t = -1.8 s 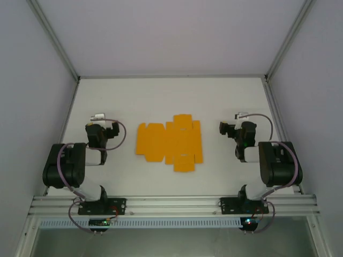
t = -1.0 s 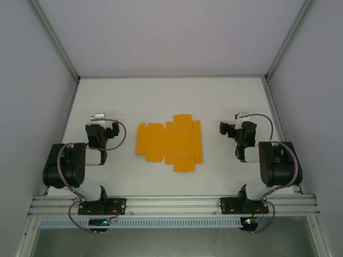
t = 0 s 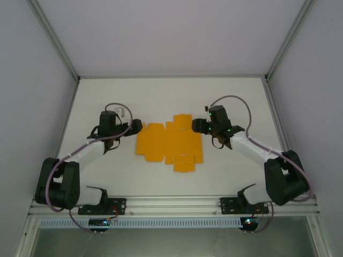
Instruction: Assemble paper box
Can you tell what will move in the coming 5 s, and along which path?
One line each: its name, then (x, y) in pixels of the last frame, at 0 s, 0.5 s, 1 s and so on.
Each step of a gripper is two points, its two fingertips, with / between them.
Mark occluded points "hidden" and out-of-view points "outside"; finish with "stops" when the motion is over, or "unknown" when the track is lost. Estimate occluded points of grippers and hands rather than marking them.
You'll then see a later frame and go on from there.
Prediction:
orange paper box: (170, 142) (170, 142) (169, 134) (168, 120) (168, 113) (168, 111) (171, 122) (174, 137) (174, 139) (174, 137) (173, 135)
robot's left gripper: (125, 124)/(140, 121) (132, 136)/(146, 132) (143, 133)/(149, 131) (145, 118)/(145, 118) (140, 109)/(140, 109) (139, 109)/(139, 109) (117, 122)/(131, 115) (119, 129)/(135, 123) (139, 115)/(152, 111) (147, 111)/(159, 107) (154, 113)/(163, 110)
robot's right gripper: (194, 122)/(205, 123) (189, 137)/(196, 138) (188, 134)/(195, 136) (195, 121)/(209, 123) (200, 119)/(207, 118) (200, 118)/(201, 117) (200, 123)/(200, 123) (196, 122)/(196, 122) (181, 117)/(181, 117) (181, 114)/(181, 114) (181, 113)/(181, 113)

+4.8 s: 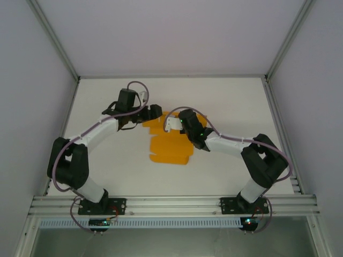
orange paper box: (174, 135) (172, 135) (171, 134) (170, 133) (168, 130) (168, 132) (173, 134) (172, 136) stops
robot's left gripper: (151, 113)/(162, 110) (160, 112)/(166, 108) (164, 107)/(165, 106) (157, 116)/(165, 111) (124, 131)/(140, 125) (128, 124)/(143, 120) (140, 125)/(154, 125) (131, 127)/(146, 125) (132, 127)/(146, 125) (144, 125)/(155, 126) (158, 127)/(163, 128)
robot's right gripper: (181, 113)/(181, 113) (180, 115)/(180, 115) (182, 115)/(182, 115) (180, 116)/(180, 116) (187, 111)/(187, 111) (186, 113)/(186, 113) (190, 114)/(190, 114) (189, 118)/(189, 118) (191, 121)/(191, 121) stops

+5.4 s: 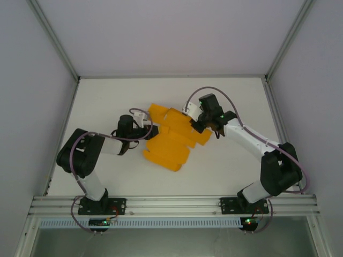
orange paper box: (174, 137) (173, 133) (173, 129) (173, 127) (174, 128) (175, 130) (175, 131) (174, 131) (173, 131) (173, 130) (171, 129)
robot's left gripper: (160, 126)/(161, 126) (143, 122)/(157, 123) (117, 109)/(133, 105) (125, 108)/(139, 105) (144, 119)/(154, 121) (149, 118)/(159, 123) (154, 119)/(162, 123) (159, 116)/(165, 119) (161, 114)/(161, 114) (160, 113)/(161, 114) (150, 114)/(151, 114)
robot's right gripper: (190, 118)/(190, 118) (186, 115)/(186, 115) (180, 110)/(180, 110) (179, 108)/(179, 108) (180, 108)/(180, 108) (181, 112)/(181, 112) (182, 115)/(182, 115) (181, 115)/(181, 115) (182, 114)/(182, 114) (181, 115)/(181, 115) (184, 124)/(192, 108)

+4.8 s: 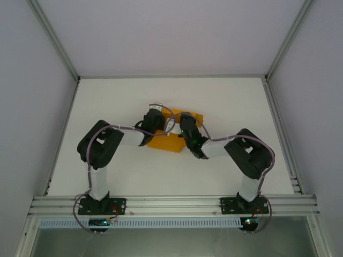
orange paper box: (172, 129) (168, 129) (165, 129) (163, 128) (163, 131) (162, 133) (162, 132) (165, 130) (166, 129) (167, 130) (168, 132)
robot's left gripper: (158, 113)/(159, 113) (152, 113)/(153, 113) (155, 115)/(156, 115) (154, 112)/(155, 112) (148, 115)/(149, 115) (148, 116)/(149, 116) (147, 118)/(148, 118) (149, 118)/(150, 118) (151, 117)/(152, 117) (153, 116)/(155, 116) (155, 116)/(156, 117)
robot's right gripper: (181, 119)/(182, 112) (187, 118)/(200, 106) (185, 120)/(185, 120) (185, 120)/(185, 120) (187, 119)/(203, 111) (187, 107)/(205, 101) (177, 116)/(194, 108) (177, 110)/(195, 106) (189, 118)/(208, 116) (198, 135)/(216, 136) (187, 125)/(203, 123)

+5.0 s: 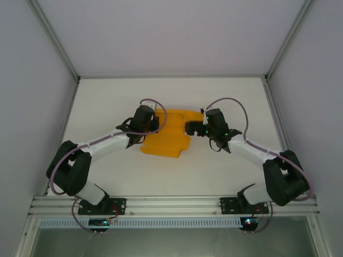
orange paper box: (168, 132) (166, 134) (167, 134) (167, 135) (167, 136) (170, 135) (171, 133) (172, 133) (174, 133) (180, 129) (182, 127)
robot's left gripper: (155, 116)/(156, 117) (155, 119)/(156, 119) (155, 119)/(156, 119) (156, 119)/(157, 119) (157, 120)/(158, 120) (158, 119)/(159, 119) (159, 117)/(161, 117) (161, 117)/(162, 117) (161, 118)/(163, 118) (163, 117)/(165, 117) (166, 119)/(168, 119)
robot's right gripper: (187, 125)/(203, 123) (182, 127)/(199, 124) (211, 122)/(229, 123) (204, 127)/(216, 125) (188, 133)/(196, 127) (180, 126)/(188, 122) (183, 120)/(186, 119) (186, 122)/(194, 120) (187, 124)/(192, 123) (193, 115)/(193, 115) (195, 115)/(197, 115)

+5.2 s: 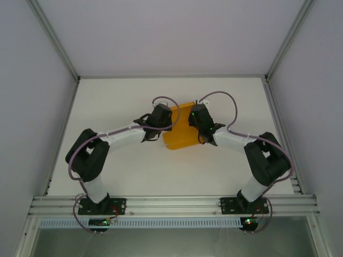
orange paper box: (182, 126) (182, 125) (184, 125) (187, 121) (184, 127) (180, 132) (180, 131) (182, 130) (184, 128) (186, 128) (188, 128)
robot's left gripper: (167, 118)/(168, 118) (166, 118)/(168, 118) (167, 118)/(169, 118) (171, 113)/(172, 113) (167, 117)/(169, 117) (165, 116)/(167, 117) (165, 117)/(166, 117) (165, 117)/(166, 117) (168, 118)/(169, 118) (173, 117)/(174, 117) (175, 117)/(176, 117)
robot's right gripper: (194, 112)/(197, 112) (192, 110)/(196, 110) (195, 111)/(196, 111) (200, 105)/(201, 105) (187, 112)/(200, 109) (199, 117)/(214, 113) (194, 120)/(200, 119) (192, 117)/(195, 116) (195, 114)/(197, 114) (203, 112)/(204, 113) (203, 113)/(206, 113)

